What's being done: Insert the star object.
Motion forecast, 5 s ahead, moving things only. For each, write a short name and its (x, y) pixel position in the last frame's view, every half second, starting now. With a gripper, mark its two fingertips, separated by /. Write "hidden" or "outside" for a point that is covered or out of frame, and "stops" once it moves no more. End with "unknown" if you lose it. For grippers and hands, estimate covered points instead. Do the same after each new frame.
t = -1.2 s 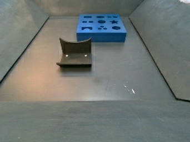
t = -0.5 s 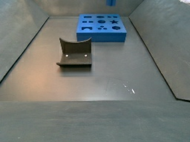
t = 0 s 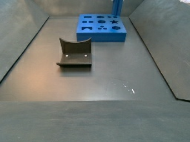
blue star-shaped peg: (117, 6) (117, 11) (117, 12) (115, 12) (115, 12) (116, 12) (117, 13) (117, 15) (117, 16) (118, 16) (118, 18)
blue board with shaped holes: (101, 28) (101, 28) (101, 28) (101, 28) (101, 28) (102, 28) (104, 28) (104, 27) (104, 27) (104, 26) (105, 25)
robot gripper: (113, 1)/(123, 1) (112, 8)/(122, 9) (112, 9)/(122, 9) (111, 9)/(121, 9) (110, 9)/(120, 9) (111, 10)/(121, 10) (112, 11)/(122, 12) (112, 13)/(122, 14) (112, 15)/(122, 16) (113, 14)/(122, 16) (113, 17)/(122, 18)

